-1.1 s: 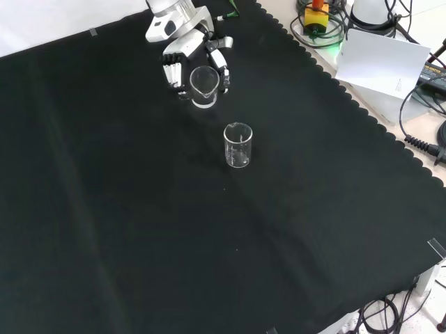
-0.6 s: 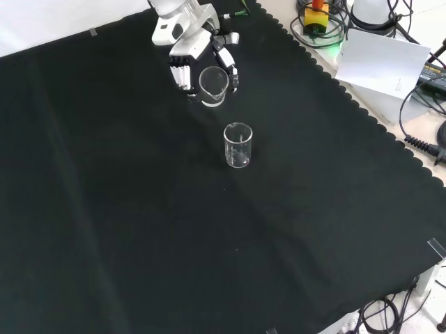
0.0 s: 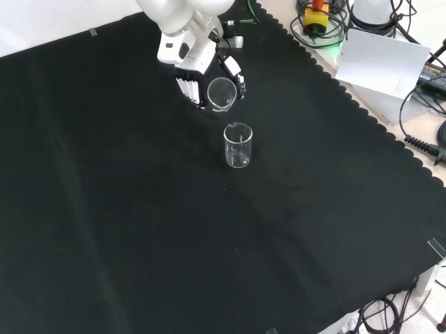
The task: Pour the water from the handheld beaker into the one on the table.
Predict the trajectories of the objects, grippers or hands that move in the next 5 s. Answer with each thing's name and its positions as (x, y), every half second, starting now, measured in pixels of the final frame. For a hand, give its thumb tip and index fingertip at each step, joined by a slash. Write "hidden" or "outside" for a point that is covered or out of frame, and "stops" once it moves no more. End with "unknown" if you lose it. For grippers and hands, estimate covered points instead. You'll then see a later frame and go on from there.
clear glass beaker: (222, 94) (226, 96) (228, 98) (227, 99) (228, 101) (229, 103) (229, 105) (232, 105) (236, 105) (238, 107) (241, 107)
white five-fingered robot hand: (242, 95)/(203, 105) (246, 95)/(207, 108) (248, 95)/(209, 111) (248, 95)/(210, 112) (249, 95)/(211, 114) (249, 96)/(211, 116) (249, 98)/(212, 118) (252, 98)/(215, 119) (256, 98)/(219, 119) (258, 100)/(221, 121) (259, 101)/(222, 123)

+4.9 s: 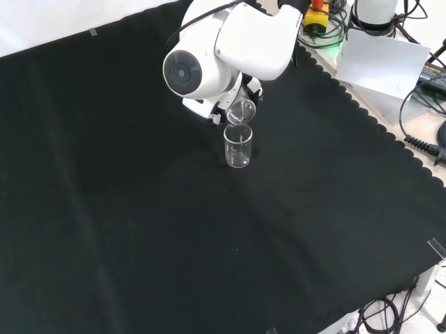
clear glass beaker: (240, 107) (241, 109) (241, 109) (242, 109) (241, 109) (241, 108) (241, 107) (241, 107) (240, 107) (237, 107) (226, 102)
white five-fingered robot hand: (259, 101)/(222, 122) (260, 102)/(223, 124) (260, 102)/(223, 123) (260, 103)/(224, 124) (260, 102)/(223, 123) (259, 102)/(223, 122) (258, 102)/(223, 121) (258, 101)/(222, 121) (257, 101)/(222, 121) (256, 99)/(218, 120) (246, 95)/(208, 113)

